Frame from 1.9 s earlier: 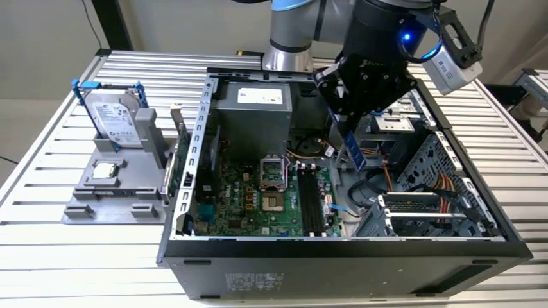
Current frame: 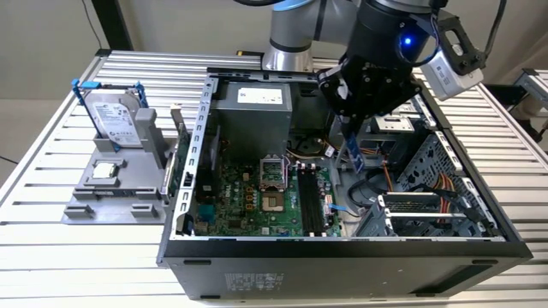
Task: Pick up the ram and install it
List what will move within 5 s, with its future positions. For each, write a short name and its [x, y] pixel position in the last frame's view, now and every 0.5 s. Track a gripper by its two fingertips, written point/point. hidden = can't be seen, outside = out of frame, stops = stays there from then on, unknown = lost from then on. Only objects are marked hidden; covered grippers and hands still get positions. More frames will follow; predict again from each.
blue RAM stick: [350, 136] [351, 137] [352, 138] [353, 138] [353, 139] [354, 140] [355, 141] [355, 142] stops

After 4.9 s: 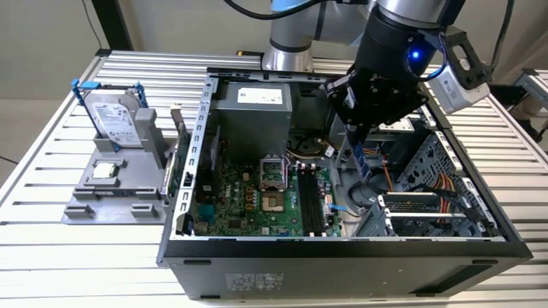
blue RAM stick: [357, 145] [357, 147] [357, 149] [357, 151] [357, 153] [357, 156] [356, 157] stops
gripper: [355, 141]/[355, 141] [355, 142]/[355, 142] [355, 144]/[355, 144] [355, 147]/[355, 147] [356, 149]/[356, 149] [356, 151]/[356, 151] [355, 152]/[355, 152] [356, 155]/[356, 155] stops

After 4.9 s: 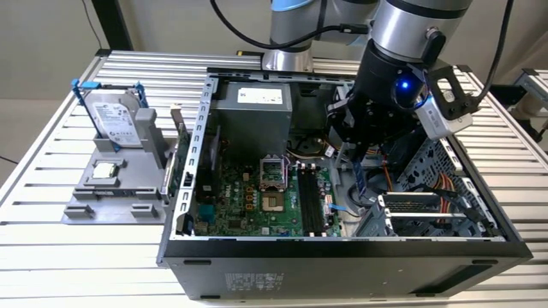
blue RAM stick: [355, 161] [353, 162] [350, 164] [348, 167] [347, 169] [346, 171] [345, 172] [345, 174] [344, 175] stops
gripper: [356, 157]/[356, 157] [353, 158]/[353, 158] [351, 159]/[351, 159] [350, 162]/[350, 162] [348, 165]/[348, 165] [347, 167]/[347, 167] [346, 168]/[346, 168] [346, 169]/[346, 169] [345, 171]/[345, 171] stops

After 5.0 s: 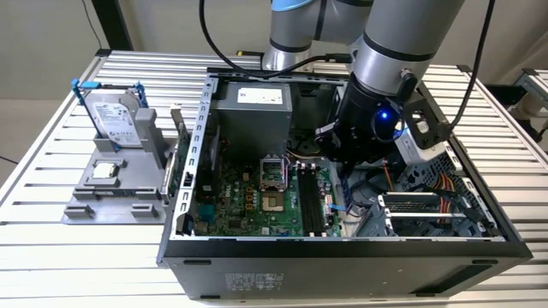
blue RAM stick: [342, 178] [342, 179] [341, 180] [341, 181] [340, 182] [339, 183] [337, 185] [334, 187] [332, 188] [330, 190] [328, 193]
gripper: [343, 174]/[343, 174] [343, 175]/[343, 175] [342, 176]/[342, 176] [342, 176]/[342, 176] [342, 177]/[342, 177] [340, 179]/[340, 179] [338, 181]/[338, 181] [336, 182]/[336, 182] [334, 184]/[334, 184] [332, 185]/[332, 185] [330, 187]/[330, 187]

